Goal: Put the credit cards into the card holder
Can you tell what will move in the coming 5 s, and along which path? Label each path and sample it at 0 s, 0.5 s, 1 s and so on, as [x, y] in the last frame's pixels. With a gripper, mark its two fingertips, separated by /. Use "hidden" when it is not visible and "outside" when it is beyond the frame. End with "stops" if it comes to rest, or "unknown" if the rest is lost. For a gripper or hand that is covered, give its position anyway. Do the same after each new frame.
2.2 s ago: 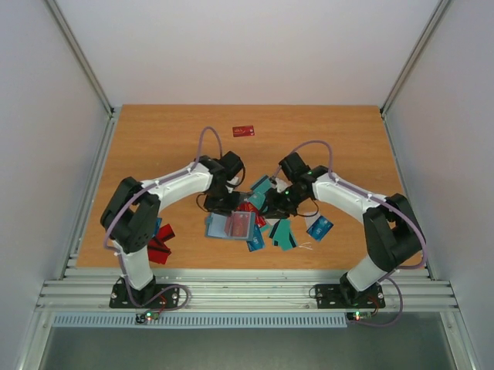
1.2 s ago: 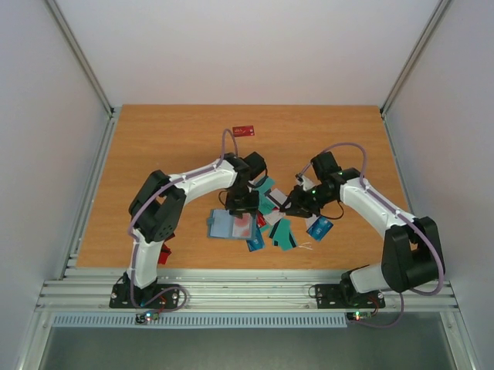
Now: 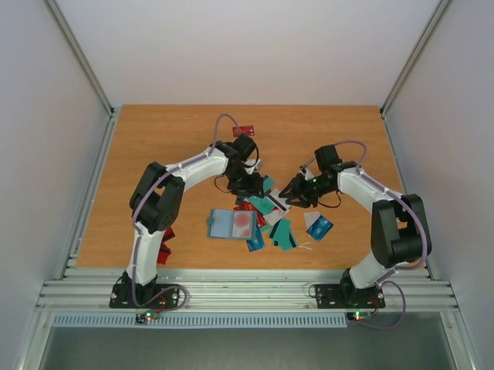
teal credit card: [262, 204] [262, 204] [262, 204] [263, 204] [263, 204] [263, 204] [264, 203] [264, 202] [266, 192] [269, 173] [269, 155]
robot's left gripper: [249, 195]/[262, 196] [252, 195]/[263, 196] [250, 200]/[261, 200] [250, 200]/[260, 201] [251, 201]/[261, 202] [253, 202]/[262, 203] [255, 205]/[263, 205] [254, 210]/[262, 210] [249, 194]/[260, 193] [251, 172]/[261, 163] [256, 160]/[262, 149]
robot's right gripper: [280, 196]/[286, 202] [277, 198]/[283, 204] [277, 200]/[283, 206] [274, 200]/[281, 207] [271, 202]/[278, 211] [268, 201]/[274, 210] [268, 200]/[271, 207] [268, 204]/[268, 205] [271, 195]/[272, 195] [276, 173]/[276, 174] [278, 154]/[278, 154]

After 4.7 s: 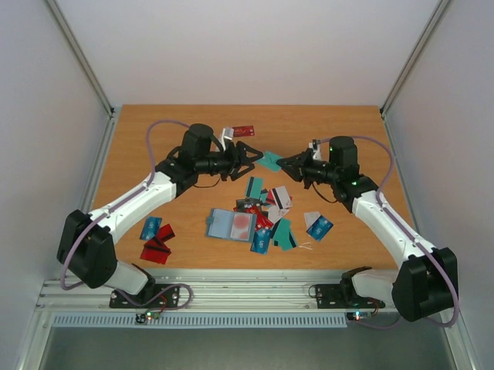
blue card holder: [231, 225] [231, 225] [231, 225] [231, 225] [231, 225] [231, 225] [231, 225] [231, 225] [235, 227] [240, 228] [241, 228]
teal credit card: [270, 161] [267, 150] [265, 147] [264, 159] [262, 170] [257, 184] [249, 206] [247, 220] [250, 224] stops
robot's left gripper: [254, 165]/[261, 154] [260, 150]/[262, 144] [260, 143]/[260, 143] [257, 159]/[257, 159] [257, 166]/[257, 166] [250, 173]/[256, 166] [205, 210]/[215, 210] [200, 222]/[209, 223] [211, 228]/[218, 227] [207, 228]/[218, 229] [210, 228]/[221, 230]
robot's right gripper: [278, 163]/[278, 163] [273, 152]/[273, 152] [266, 143]/[271, 162] [268, 167]/[272, 175] [266, 170]/[267, 173] [262, 178]/[262, 178] [250, 211]/[250, 211] [248, 222]/[248, 222] [251, 225]/[251, 225] [248, 227]/[248, 227] [246, 225]/[247, 225]

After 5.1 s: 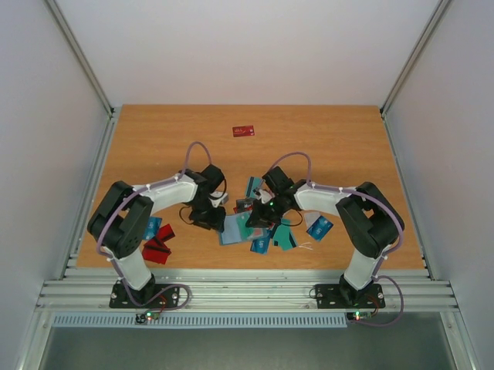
robot's left gripper: [211, 229]/[223, 231] [213, 229]/[228, 232] [211, 227]/[224, 230] [185, 220]/[198, 221] [204, 223]/[217, 224] [213, 230]/[225, 232] [216, 233]/[222, 233] stops

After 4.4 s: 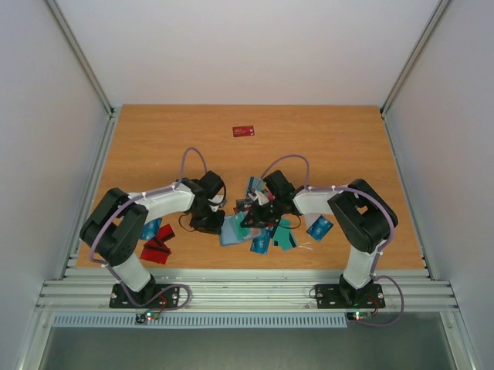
robot's right gripper: [242, 226]/[242, 226] [243, 225]/[243, 225] [244, 224]/[245, 224] [244, 224]/[244, 224] [239, 225]/[239, 225] [238, 226]/[240, 226] [238, 223]/[251, 224] [238, 227]/[251, 226] [232, 230]/[244, 228] [230, 231]/[242, 229] [233, 223]/[245, 221]

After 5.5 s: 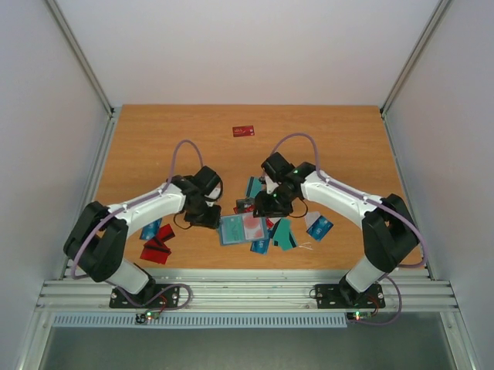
robot's left gripper: [208, 224]/[218, 226] [214, 211]/[228, 215] [208, 215]/[221, 218] [214, 217]/[226, 220] [220, 222]/[229, 225] [218, 222]/[226, 225] [211, 220]/[218, 223] [209, 228]/[213, 229] [215, 229]/[216, 229] [218, 230]/[219, 230] [220, 232]/[221, 232]
robot's right gripper: [254, 216]/[267, 216] [262, 218]/[276, 219] [264, 222]/[278, 223] [263, 222]/[277, 223] [264, 224]/[278, 226] [264, 225]/[278, 226] [263, 225]/[277, 227] [259, 221]/[271, 223] [255, 222]/[268, 223] [255, 225]/[269, 225] [254, 228]/[267, 229]

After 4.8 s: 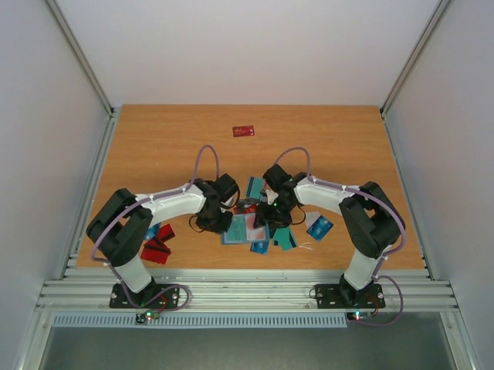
robot's left gripper: [220, 231]/[221, 231] [221, 232]/[222, 232] [225, 232]/[226, 232] [222, 231]/[223, 231] [225, 232]/[227, 232] [229, 229]/[231, 229] [224, 227]/[232, 227] [221, 224]/[235, 223] [223, 220]/[229, 220] stops
robot's right gripper: [254, 227]/[268, 228] [252, 225]/[265, 227] [234, 223]/[247, 224] [229, 225]/[241, 227] [233, 226]/[240, 227] [234, 226]/[240, 227] [234, 226]/[240, 227] [236, 228]/[241, 228] [233, 226]/[237, 226] [229, 228]/[234, 229] [228, 230]/[232, 230]

